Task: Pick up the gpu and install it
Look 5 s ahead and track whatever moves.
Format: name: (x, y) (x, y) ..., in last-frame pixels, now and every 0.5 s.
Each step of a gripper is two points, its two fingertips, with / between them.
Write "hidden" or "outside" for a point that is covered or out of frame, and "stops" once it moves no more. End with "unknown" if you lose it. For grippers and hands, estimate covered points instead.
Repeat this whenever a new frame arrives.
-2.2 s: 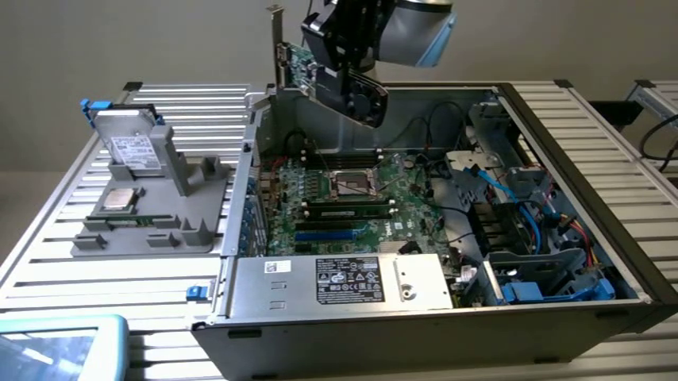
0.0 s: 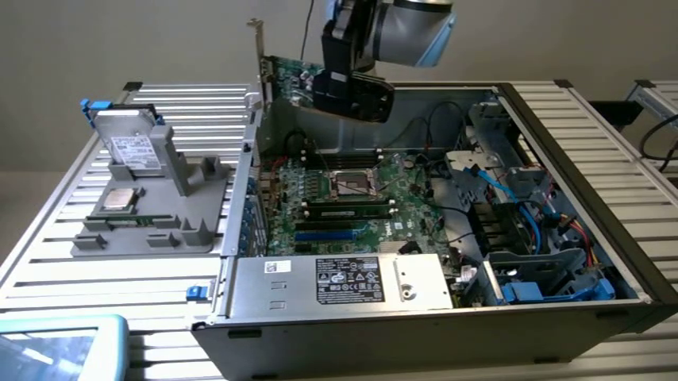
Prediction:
green graphics card with black cooler: (326, 88) (327, 90) (327, 92) (328, 93) (328, 95) (329, 98) (331, 102) (332, 105) (333, 108) (331, 111) (331, 113)
gripper: (342, 85)/(338, 92) (342, 86)/(339, 93) (342, 86)/(340, 94) (343, 87)/(342, 95) (345, 88)/(345, 96) (348, 89)/(349, 97) (349, 93)/(350, 101) (350, 96)/(351, 104) (349, 99)/(351, 107) (349, 103)/(350, 111) (347, 104)/(349, 112)

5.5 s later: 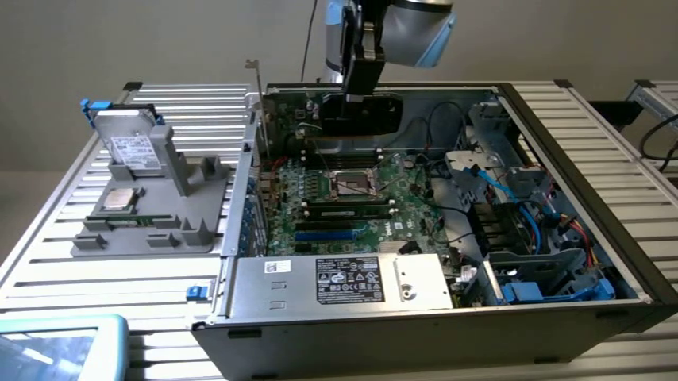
green graphics card with black cooler: (331, 114) (331, 120) (331, 126) (331, 133) (331, 139) (331, 145) (331, 150) (330, 156) (329, 162) (329, 170) (329, 178)
gripper: (347, 105)/(349, 113) (347, 112)/(349, 120) (347, 117)/(348, 126) (347, 124)/(348, 133) (346, 131)/(348, 139) (346, 136)/(347, 145) (346, 142)/(347, 150) (345, 147)/(346, 156) (344, 153)/(345, 162) (343, 161)/(344, 170) (343, 170)/(344, 179)

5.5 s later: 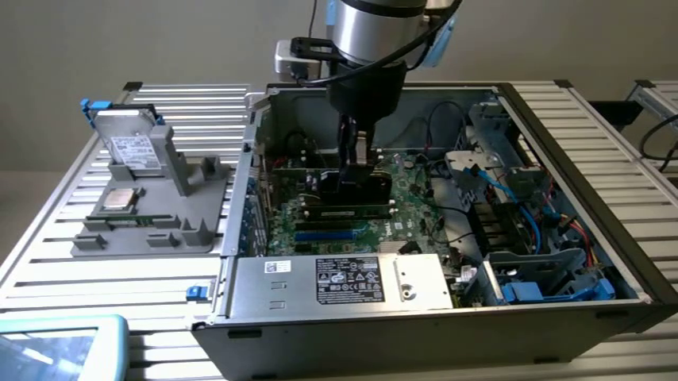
green graphics card with black cooler: (329, 186) (329, 190) (329, 195) (329, 199) (328, 203) (327, 207) (326, 211) (324, 213) (323, 214) stops
gripper: (343, 178)/(344, 187) (343, 183)/(344, 192) (343, 188)/(344, 197) (343, 192)/(344, 201) (341, 195)/(342, 204) (340, 199)/(341, 208) (339, 202)/(340, 211) (337, 205)/(338, 214) stops

